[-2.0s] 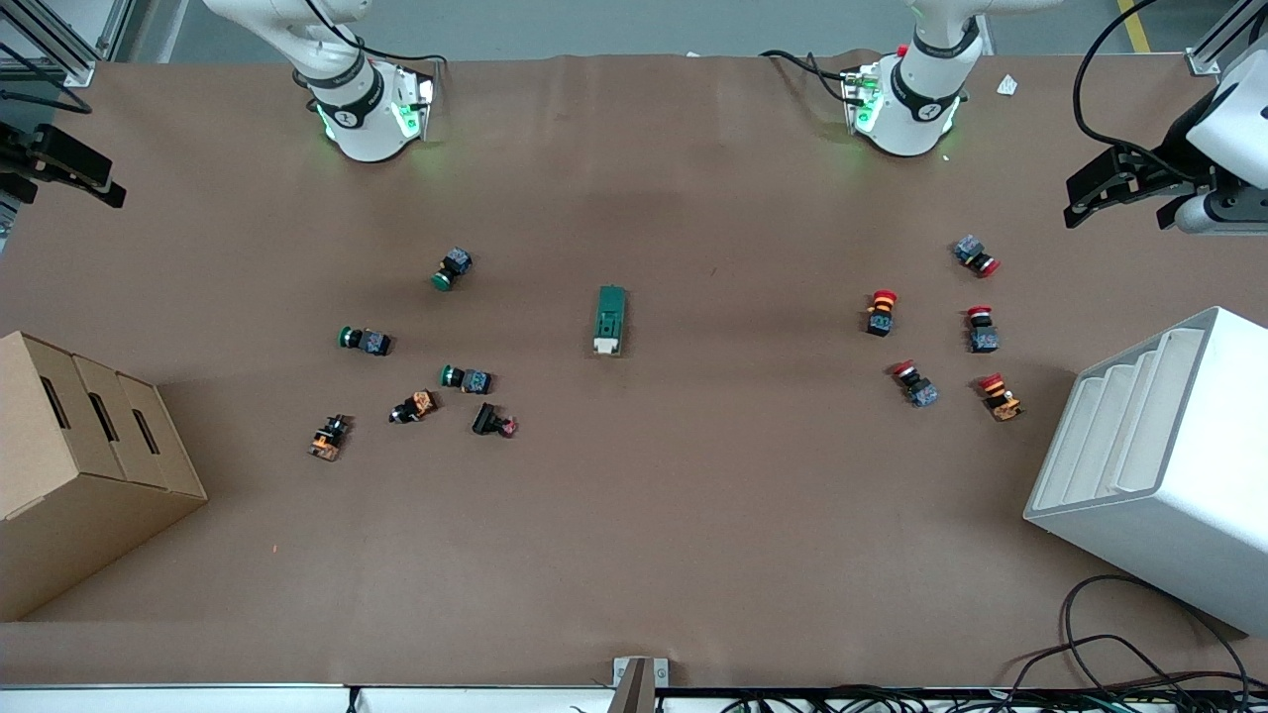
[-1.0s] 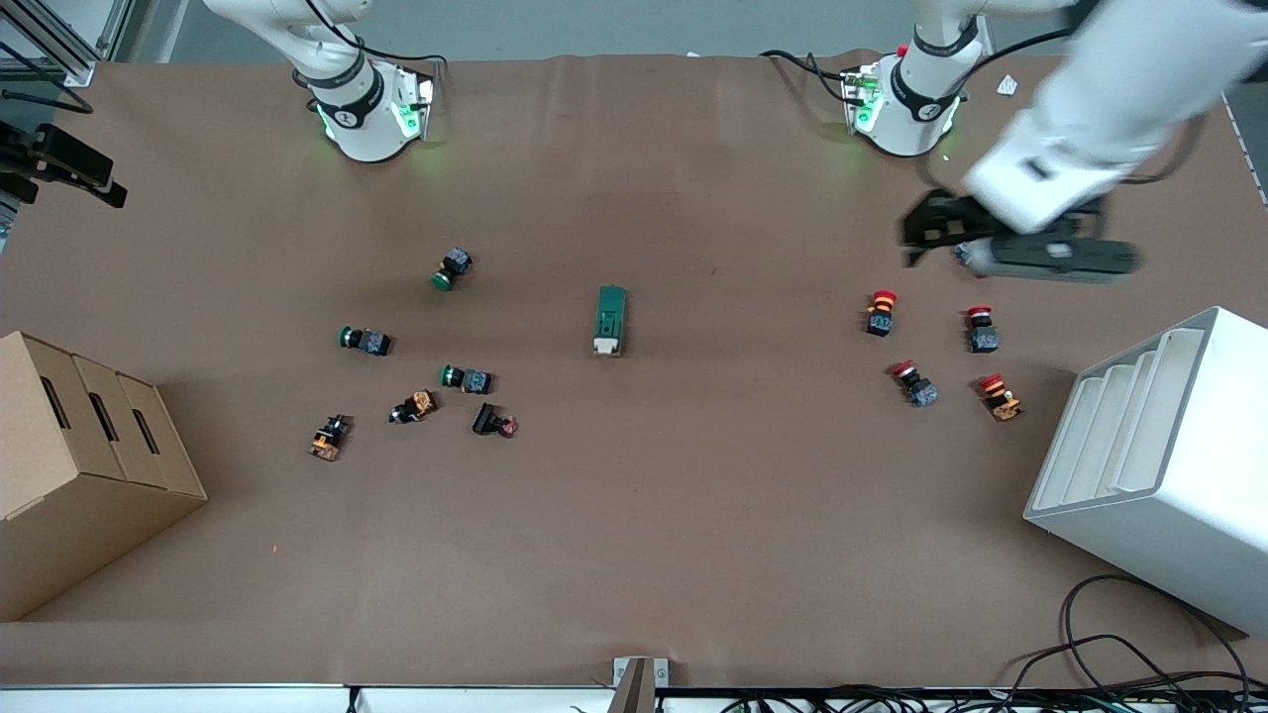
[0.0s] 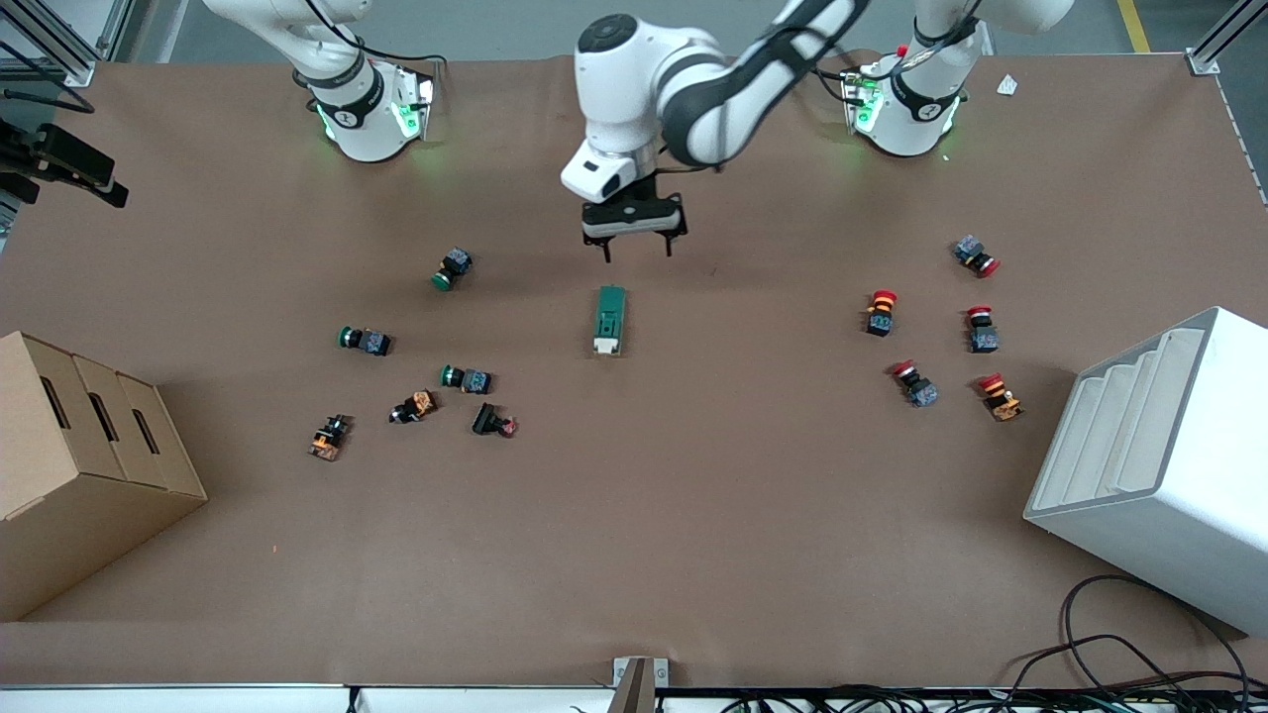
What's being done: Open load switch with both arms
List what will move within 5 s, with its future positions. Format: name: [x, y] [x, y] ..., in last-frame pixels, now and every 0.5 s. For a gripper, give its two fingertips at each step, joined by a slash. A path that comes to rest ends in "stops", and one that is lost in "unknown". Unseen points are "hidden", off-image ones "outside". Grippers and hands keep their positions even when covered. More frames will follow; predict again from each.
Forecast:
robot's left gripper: [609, 259]/[664, 253] [587, 253]/[635, 249] [593, 272]/[640, 270] [591, 285]/[638, 287] [588, 288]/[635, 292] stops
robot's right gripper: [40, 197]/[123, 200] [34, 195]/[118, 198] [24, 193]/[109, 196] [50, 221]/[131, 225] [92, 266]/[165, 272] [202, 278]/[265, 308] [363, 301]/[405, 351] [492, 320]/[516, 374] [568, 327]/[581, 378] [587, 316]/[599, 367] [595, 307]/[607, 356]

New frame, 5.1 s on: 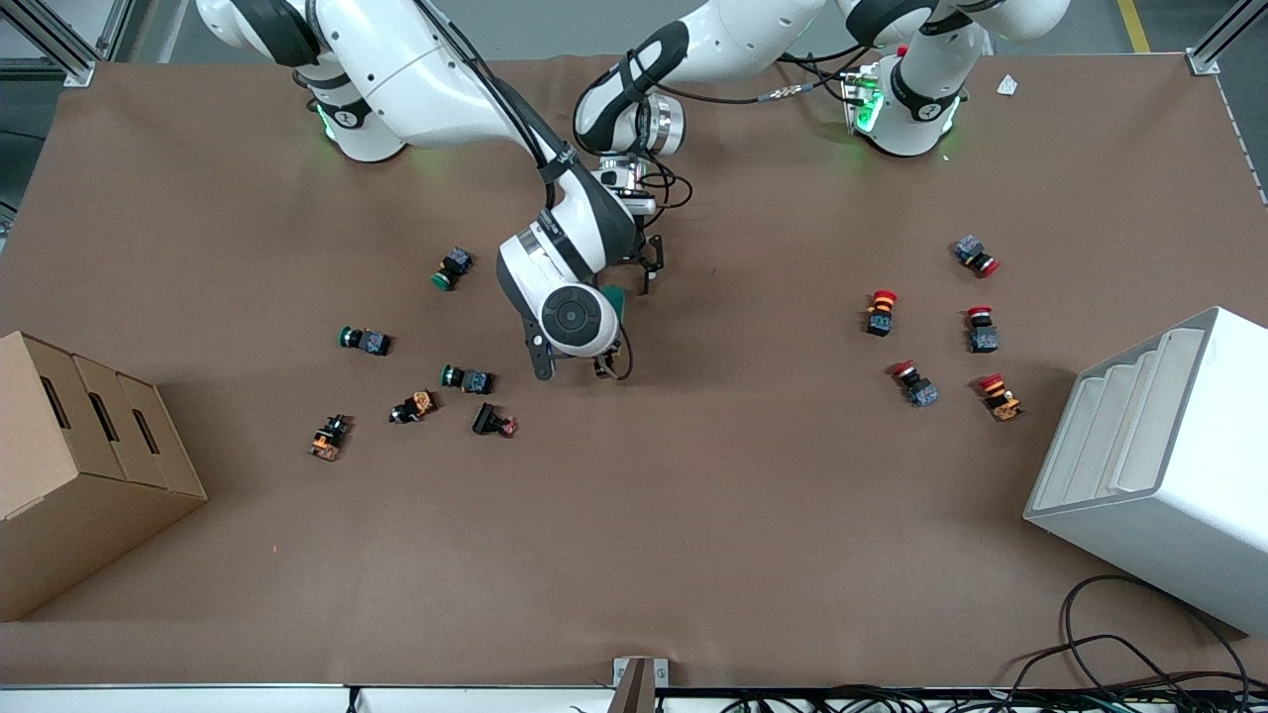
robot's right gripper: [595, 307]/[607, 355] [592, 291]/[606, 340] [598, 267]/[612, 318] [596, 257]/[611, 307] [595, 247]/[611, 296] [594, 246]/[610, 294] [595, 246]/[611, 294] [594, 246]/[610, 294] [593, 248]/[610, 296] [530, 289]/[560, 337] [392, 340]/[444, 376]

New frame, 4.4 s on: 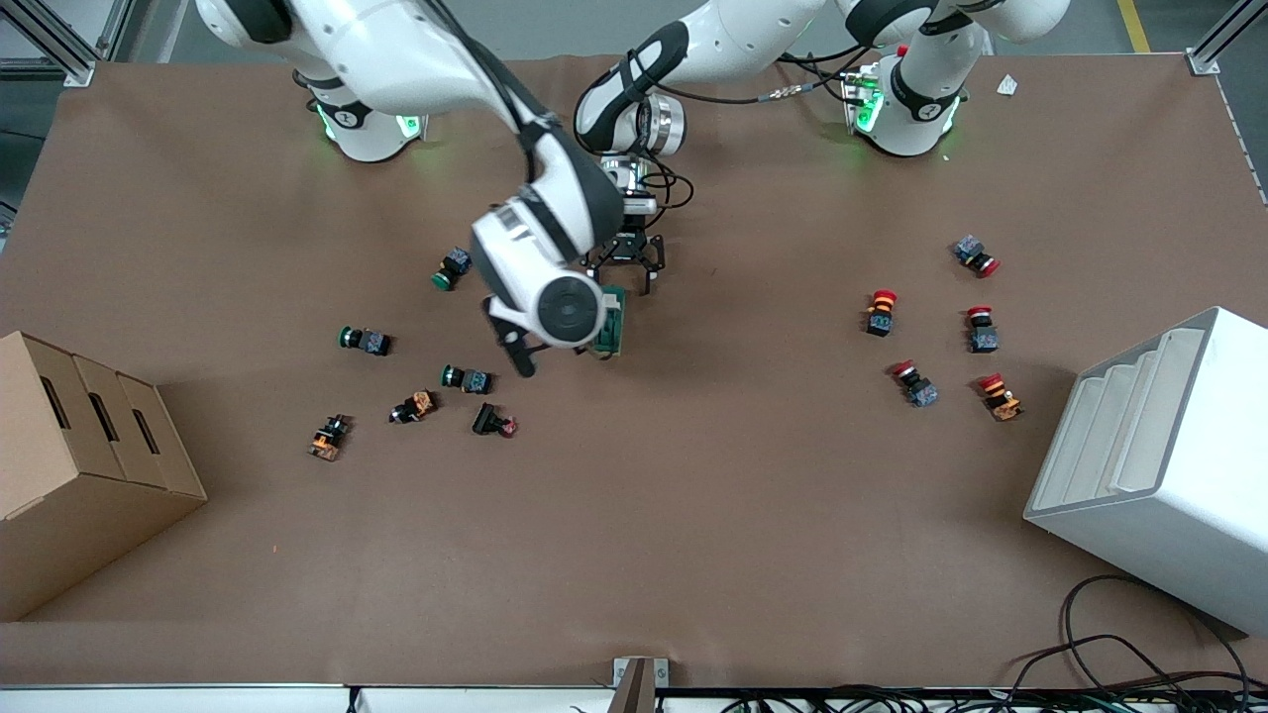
robot's left gripper: [598, 293]/[646, 295] [600, 297]/[647, 296] [585, 300]/[634, 293] [576, 329]/[629, 318] [628, 369]/[690, 352] [737, 397]/[809, 379] [917, 354]/[998, 341] [1042, 240]/[1131, 236] [1055, 192]/[1144, 195] [1056, 206]/[1142, 209] [1057, 220]/[1144, 223]
robot's right gripper: [543, 283]/[570, 330] [412, 335]/[461, 373] [237, 357]/[303, 373] [132, 351]/[206, 355] [82, 341]/[162, 345] [59, 338]/[142, 340] [62, 329]/[145, 330] [58, 306]/[140, 312] [51, 298]/[135, 301] [44, 253]/[129, 255] [28, 212]/[115, 215]

